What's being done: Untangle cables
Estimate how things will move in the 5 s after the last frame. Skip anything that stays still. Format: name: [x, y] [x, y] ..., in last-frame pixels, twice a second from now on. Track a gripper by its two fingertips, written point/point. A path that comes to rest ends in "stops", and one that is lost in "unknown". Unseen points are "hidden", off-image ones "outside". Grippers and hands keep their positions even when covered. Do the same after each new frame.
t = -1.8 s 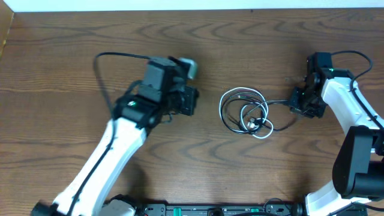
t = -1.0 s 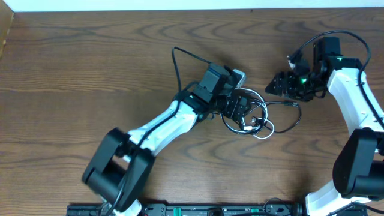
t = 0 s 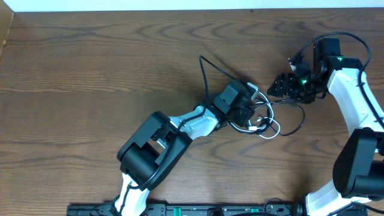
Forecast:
white cable: [256, 115] [230, 107] [205, 99] [202, 98] [182, 100] [173, 103] [184, 105] [188, 104] [176, 104] [187, 109] [194, 113]
thin black cable: [265, 115] [238, 104] [212, 93] [208, 89] [184, 89] [174, 97] [195, 100] [198, 96] [178, 87] [187, 88] [197, 96]
thick black cable: [251, 115] [227, 103] [202, 91] [196, 84] [173, 89] [167, 100] [176, 101] [182, 96] [169, 95] [172, 109] [177, 110]
robot's left gripper: [246, 108]/[254, 114] [231, 106]/[232, 106] [203, 78]/[204, 78] [206, 70]/[207, 70] [164, 62]/[165, 62] [177, 66]/[178, 66] [194, 67]/[195, 67] [188, 61]/[189, 62] [177, 61]/[177, 61] [194, 70]/[194, 70] [202, 74]/[202, 74]
robot's right gripper: [269, 92]/[286, 96] [263, 92]/[278, 96] [230, 93]/[241, 94] [225, 99]/[239, 104] [269, 105]/[281, 110] [225, 76]/[237, 75] [205, 93]/[217, 96] [238, 112]/[248, 115] [271, 113]/[278, 115] [224, 79]/[234, 79] [195, 91]/[203, 94]

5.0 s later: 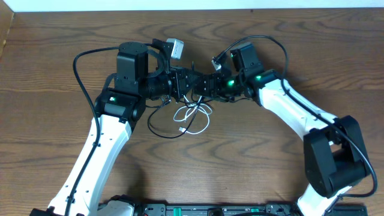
white cable: [194, 113] [212, 115] [230, 117] [243, 119] [243, 120] [243, 119] [244, 117] [240, 117] [232, 119] [231, 120] [228, 121]
thin black cable: [197, 96] [217, 99] [237, 103] [246, 107] [243, 109] [241, 108] [240, 105] [239, 101] stops
thick black cable: [177, 110] [197, 113] [217, 116] [228, 119] [227, 120] [227, 119] [226, 114] [224, 109] [216, 110] stops
robot's left gripper: [202, 74]/[202, 74] [177, 83]/[181, 83] [208, 85]/[221, 96] [237, 101]/[247, 112] [237, 102]/[247, 113] [243, 106]/[249, 113] [247, 109]/[248, 110] [242, 103]/[243, 104] [235, 100]/[236, 100] stops
robot's right gripper: [195, 91]/[203, 94] [237, 93]/[237, 93] [248, 98]/[249, 98] [244, 98]/[244, 98] [238, 94]/[238, 94] [238, 94]/[238, 94] [238, 93]/[238, 93] [238, 91]/[249, 95] [234, 89]/[241, 91] [233, 96]/[237, 97] [235, 97]/[239, 98]

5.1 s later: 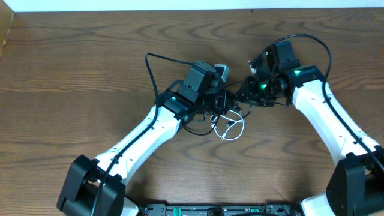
white cable: [227, 121] [223, 112] [220, 103] [218, 104] [221, 116] [227, 120] [228, 121] [230, 121] [231, 120] [233, 119] [237, 118]
thin black cable: [237, 103] [248, 105] [259, 106] [263, 107] [261, 108] [266, 112] [267, 113] [268, 113] [271, 113] [274, 110] [273, 107]
thick black cable: [215, 110] [233, 110] [252, 110] [262, 110] [261, 111] [265, 117] [266, 118] [267, 119] [268, 119] [262, 116] [225, 105]
robot's left gripper: [232, 99]/[233, 99] [231, 95]/[232, 96] [197, 74]/[198, 74] [164, 72]/[167, 72] [200, 73]/[219, 82] [237, 88]/[257, 93] [253, 95]/[269, 94] [263, 91]/[272, 88] [274, 96]/[276, 95] [269, 99]/[270, 99] [192, 77]/[193, 77]
robot's right gripper: [235, 98]/[238, 99] [239, 99]/[242, 100] [272, 110]/[272, 110] [269, 107]/[269, 107] [264, 97]/[264, 97] [269, 100]/[269, 100] [269, 100]/[269, 100] [269, 100]/[269, 100] [271, 102]/[271, 102] [283, 106]/[283, 106] [308, 106]/[308, 106]

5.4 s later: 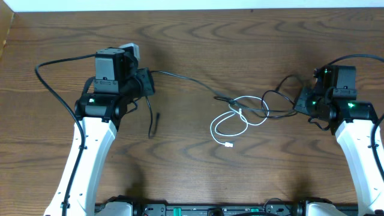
white cable: [239, 118] [232, 116] [214, 114] [212, 114] [212, 115] [216, 114] [234, 111] [241, 109] [241, 112] [245, 114] [245, 114]
thin black cable: [272, 104] [246, 103] [196, 83] [170, 89] [172, 99] [193, 101] [267, 85] [285, 70] [306, 47] [331, 71] [330, 71]
thick black cable: [195, 97] [183, 84] [167, 35] [155, 42] [151, 42] [152, 44] [146, 54] [146, 89] [173, 95] [191, 100] [191, 100]
robot's left gripper: [149, 75]/[150, 75] [145, 54]/[146, 54] outside outside outside outside [92, 3]/[93, 2] [103, 56]/[105, 55] [150, 67]/[151, 67] [177, 72]/[179, 72] [183, 74]/[184, 74]
robot's right gripper: [297, 99]/[302, 100] [275, 90]/[295, 94] [248, 92]/[266, 91] [215, 88]/[229, 79] [192, 93]/[201, 90] [219, 95]/[219, 95] [305, 76]/[305, 76] [315, 27]/[315, 27] outside outside [370, 31]/[382, 38]

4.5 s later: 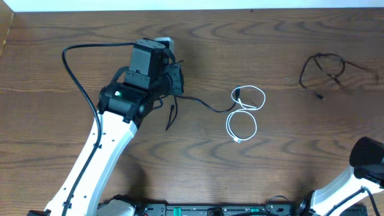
thin black cable: [331, 71] [330, 71] [329, 71] [328, 71] [331, 70] [340, 68] hidden [373, 59] stops
robot's left gripper: [177, 72]/[179, 72] [183, 74]/[184, 74] [182, 74]/[184, 74] [182, 74]/[184, 74] [182, 74]/[184, 74] [182, 73]/[184, 74] [182, 73]/[184, 73] [183, 72]/[185, 72] [185, 77]/[187, 77] [160, 78]/[161, 78] [157, 81]/[161, 82]
robot's right gripper: outside [370, 31]/[382, 38] [323, 73]/[331, 74] [317, 69]/[326, 69] [319, 69]/[323, 68] [348, 47]/[348, 47] outside [382, 15]/outside [332, 26]/[356, 40] [252, 78]/[266, 77] [234, 104]/[249, 96]

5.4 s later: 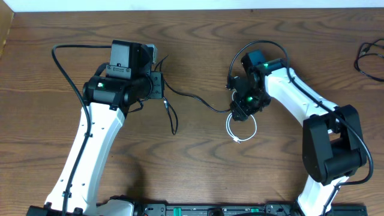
white cable: [245, 114] [241, 117] [262, 106] [284, 95] [346, 108] [375, 114] [371, 109] stops
thick black cable: [187, 98] [187, 98] [187, 98] [187, 98] [189, 97] [198, 92] [203, 89] [203, 89] [204, 88] [206, 85] [207, 83]
robot's left gripper: [157, 81]/[161, 82] [157, 81]/[161, 81] [156, 81]/[162, 81] [155, 81]/[163, 81] [155, 79]/[164, 80] [158, 75]/[166, 76] [158, 75]/[166, 76] [130, 77]/[138, 75] [128, 78]/[136, 77] stops
robot's right gripper: [234, 117]/[246, 110] [222, 120]/[232, 120] [228, 123]/[228, 123] [278, 83]/[278, 83] outside outside [318, 57]/[344, 70] [207, 92]/[230, 84] [205, 100]/[229, 91] [210, 91]/[235, 87] [217, 104]/[226, 103]

